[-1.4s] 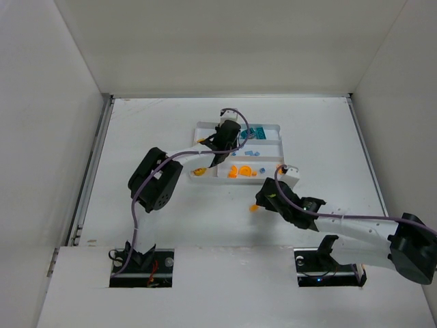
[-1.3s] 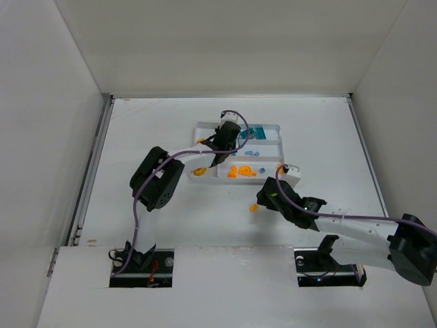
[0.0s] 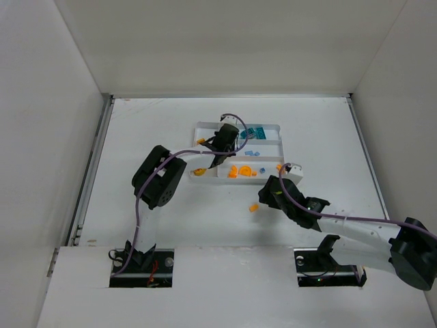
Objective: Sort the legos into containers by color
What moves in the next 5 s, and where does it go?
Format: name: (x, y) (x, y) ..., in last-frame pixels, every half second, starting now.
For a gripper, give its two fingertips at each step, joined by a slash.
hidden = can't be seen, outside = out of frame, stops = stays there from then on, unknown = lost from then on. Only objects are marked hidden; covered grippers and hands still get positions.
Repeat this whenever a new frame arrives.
yellow rectangular lego brick: hidden (229, 139) (231, 153) hidden hidden hidden (213, 155) stops
small light blue lego: (262, 170) (262, 170) (262, 170) hidden hidden hidden hidden hidden (260, 146) stops
robot's left gripper: (228, 147)/(230, 148) (226, 140)/(228, 140) (227, 162)/(229, 162) (227, 166)/(230, 166) (224, 171)/(228, 171) (218, 161)/(223, 161) (204, 160)/(215, 159) (203, 160)/(216, 159) (202, 160)/(216, 159) (201, 161)/(215, 159) (192, 161)/(207, 158)
robot's right gripper: (260, 192)/(271, 195) (265, 189)/(274, 192) (267, 167)/(274, 169) (260, 168)/(269, 170) (260, 168)/(267, 169) (265, 168)/(268, 168) (263, 146)/(265, 147) (258, 152)/(269, 155) (244, 206)/(262, 203) (248, 205)/(257, 203) (248, 207)/(255, 206)

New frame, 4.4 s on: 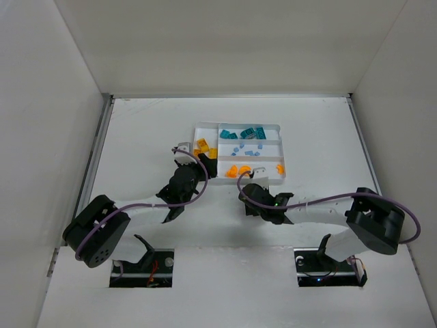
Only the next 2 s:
robot's left gripper: (201, 160)/(215, 159) (195, 160)/(209, 158) (177, 162)/(199, 154) (174, 163)/(196, 155) (172, 164)/(194, 155)
robot's right gripper: (248, 205)/(257, 203) (248, 207)/(255, 206) (251, 180)/(258, 180) (256, 159)/(274, 163) (295, 171)/(313, 182)

